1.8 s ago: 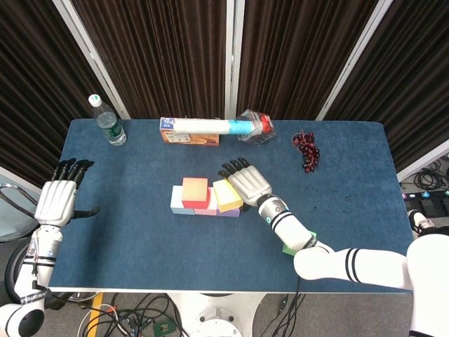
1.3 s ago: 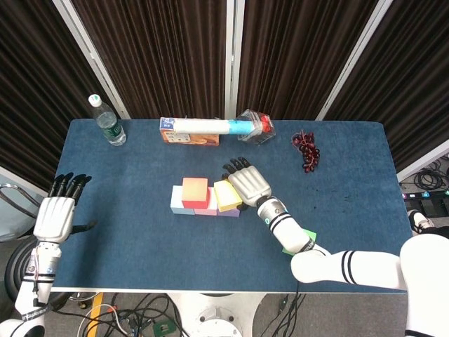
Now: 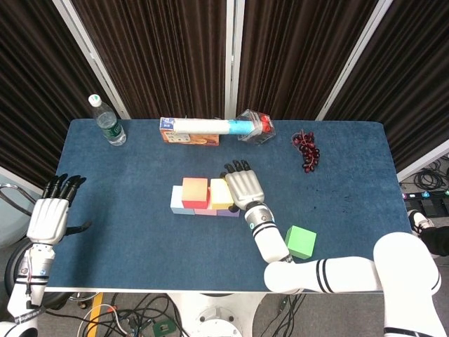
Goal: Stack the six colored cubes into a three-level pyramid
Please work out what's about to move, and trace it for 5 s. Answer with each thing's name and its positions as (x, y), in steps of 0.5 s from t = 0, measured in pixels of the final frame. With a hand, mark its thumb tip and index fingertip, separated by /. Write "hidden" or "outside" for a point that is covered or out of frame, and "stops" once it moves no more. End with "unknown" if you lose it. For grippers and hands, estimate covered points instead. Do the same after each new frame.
right robot hand: (229, 209)/(221, 176) (228, 209)/(220, 176) (227, 209)/(218, 175) (226, 209)/(217, 175) (225, 209)/(216, 174) (224, 210)/(214, 170) (230, 211)/(218, 166) (239, 205)/(227, 157) (239, 198)/(227, 151) (234, 199)/(222, 154) (240, 206)/(225, 158)

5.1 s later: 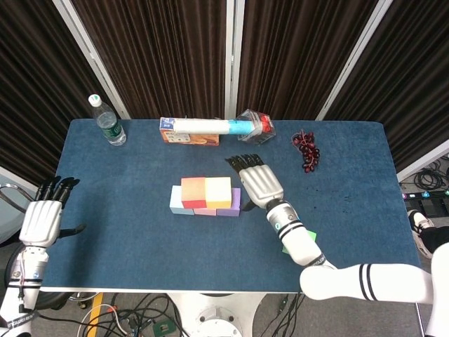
left robot hand: (84, 225)/(79, 180) (83, 225)/(76, 180) (80, 225)/(72, 181) (78, 226)/(70, 181) (78, 226)/(70, 181) (79, 226)/(70, 182) (79, 226)/(70, 182) (79, 226)/(71, 182) (81, 226)/(73, 182) stops
right robot hand: (243, 209)/(226, 159) (214, 221)/(188, 176) (200, 215)/(177, 182) (195, 211)/(174, 180) (198, 210)/(177, 178) (198, 209)/(176, 172) (227, 203)/(210, 158) (253, 208)/(240, 162) (256, 218)/(244, 176) (250, 221)/(239, 179) (248, 222)/(237, 181)

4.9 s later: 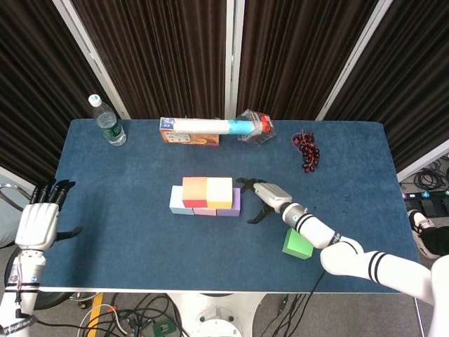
green cube: (300, 242) (300, 242) (300, 242) (300, 242) (300, 242) (291, 235) (260, 211) (222, 192) (204, 186) (196, 185) (197, 185)
right robot hand: (248, 222)/(236, 180) (249, 223)/(237, 181) (286, 227)/(266, 184) (330, 242)/(295, 204) (310, 249)/(282, 219) (302, 245)/(274, 221) (276, 222)/(247, 198) (238, 202)/(208, 175) (219, 196)/(188, 169) (214, 194)/(181, 168) (217, 195)/(180, 159)

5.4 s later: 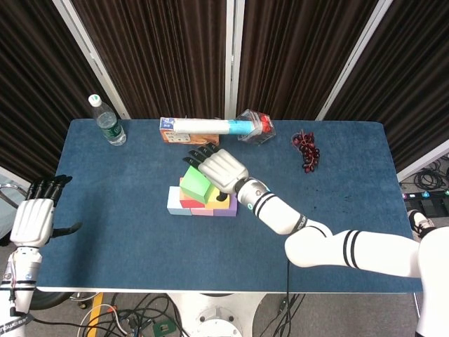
right robot hand: (217, 199)/(184, 159) (219, 201)/(189, 157) (210, 207)/(190, 159) (202, 205)/(190, 155) (199, 200)/(191, 152) (197, 196)/(188, 153) (199, 199)/(184, 157) (212, 193)/(191, 156) (209, 196)/(188, 159) stops

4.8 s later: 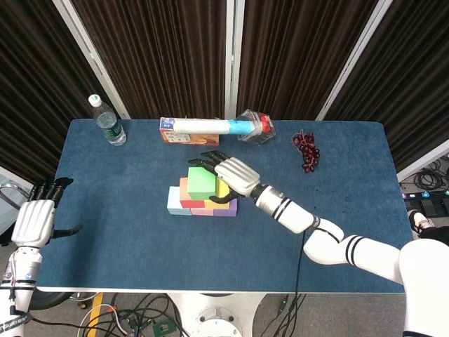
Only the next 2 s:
left robot hand: (82, 225)/(73, 180) (81, 225)/(72, 180) (80, 224)/(71, 178) (62, 223)/(37, 184) (57, 237)/(36, 193)
right robot hand: (210, 198)/(189, 161) (210, 198)/(189, 161) (212, 196)/(191, 157) (277, 188)/(269, 144) (349, 220)/(356, 178)

